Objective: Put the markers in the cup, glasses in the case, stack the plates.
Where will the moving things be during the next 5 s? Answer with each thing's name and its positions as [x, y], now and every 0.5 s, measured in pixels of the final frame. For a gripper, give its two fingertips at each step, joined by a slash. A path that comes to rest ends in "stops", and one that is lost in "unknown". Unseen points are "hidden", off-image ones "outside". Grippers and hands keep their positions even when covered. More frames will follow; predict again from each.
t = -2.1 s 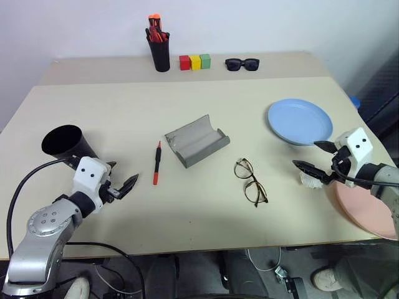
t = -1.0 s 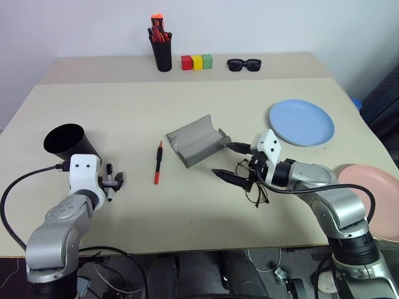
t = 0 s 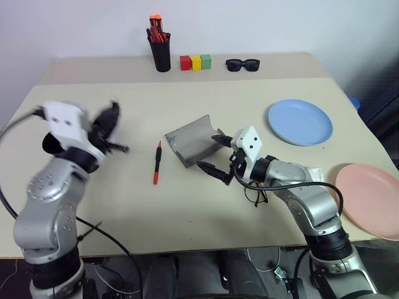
black and white marker: [104, 123] [41, 105] hidden [70, 159] [70, 159] [70, 159] hidden hidden hidden [67, 156] [67, 156]
red and black marker: [157, 163] [157, 163] [157, 163] [157, 163] [154, 161] [150, 159] [100, 126] [47, 107] hidden [66, 141] [66, 141]
gray glasses case: [197, 141] [197, 141] [197, 141] [197, 141] [197, 141] [197, 141] [197, 141] [197, 141] [197, 141] [197, 141] [198, 150]
left gripper: [113, 105]/[118, 105] [35, 85]/[41, 83] [27, 100]/[64, 99] [117, 102]/[154, 113] [134, 134]/[155, 135] [149, 146]/[155, 145] [96, 117]/[103, 116] [41, 105]/[53, 102] [70, 113]/[97, 114] [189, 136]/[206, 156] [193, 144]/[205, 165]
right gripper: [196, 162]/[211, 136] [163, 146]/[181, 116] [161, 151]/[178, 121] [175, 152]/[191, 123] [181, 159]/[196, 130] [184, 168]/[196, 138] [171, 159]/[186, 128] [158, 151]/[175, 119] [169, 152]/[186, 121] [224, 165]/[236, 136] [233, 173]/[246, 148]

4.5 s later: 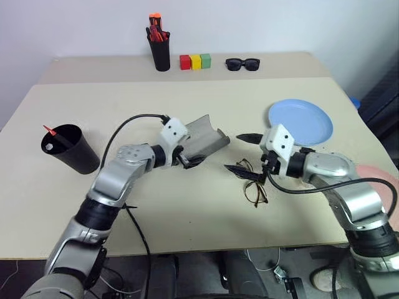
gray glasses case: [197, 141] [198, 150] [199, 159] [200, 164] [200, 164] [200, 164] [200, 164] [200, 165] [200, 165] [201, 168] [201, 172]
tortoiseshell eyeglasses: [251, 182] [251, 182] [251, 182] [250, 178] [245, 160] [224, 149] [207, 165] [201, 170] [201, 170] [201, 170] hidden
left gripper: [189, 136]/[206, 156] [193, 144]/[205, 165] [197, 152]/[203, 174] [193, 154]/[198, 176] [164, 159]/[173, 178] [143, 163]/[156, 181] [142, 164]/[156, 182] [155, 155]/[166, 170] [181, 142]/[187, 148] [193, 140]/[196, 144] [193, 142]/[196, 146]
right gripper: [224, 165]/[236, 136] [233, 173]/[246, 148] [242, 180]/[257, 160] [244, 180]/[259, 165] [241, 162]/[247, 153] [221, 151]/[221, 146] [205, 167]/[203, 157] [205, 177]/[205, 156] [226, 180]/[233, 160] [247, 176]/[256, 159] [268, 156]/[273, 146]

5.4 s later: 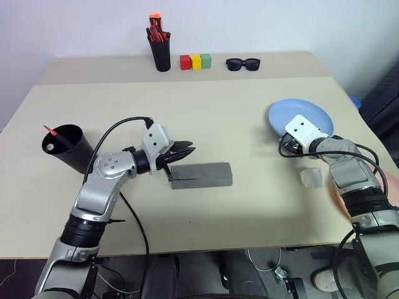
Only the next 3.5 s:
black and white marker: [67, 156] [72, 154] [72, 154] [72, 154] [75, 153] stops
red and black marker: [66, 141] [70, 140] [70, 140] [70, 140] [73, 139] stops
blue plate: [300, 122] [317, 116] [378, 178] [381, 202] stops
crumpled white tissue: [312, 178] [312, 178] [312, 178] [312, 178] [339, 168] [368, 185] [360, 191] [362, 192]
left gripper: [193, 143]/[196, 148] [196, 141]/[199, 146] [217, 138]/[219, 143] [219, 148]/[221, 153] [214, 146]/[216, 151] [197, 145]/[199, 150] [168, 151]/[171, 155] [147, 163]/[151, 166]
right gripper: [284, 140]/[287, 135] [295, 141]/[299, 134] [362, 201]/[366, 194] [312, 183]/[331, 164] [336, 173]/[344, 163] [361, 185]/[370, 176] [318, 168]/[338, 150] [279, 154]/[295, 136]

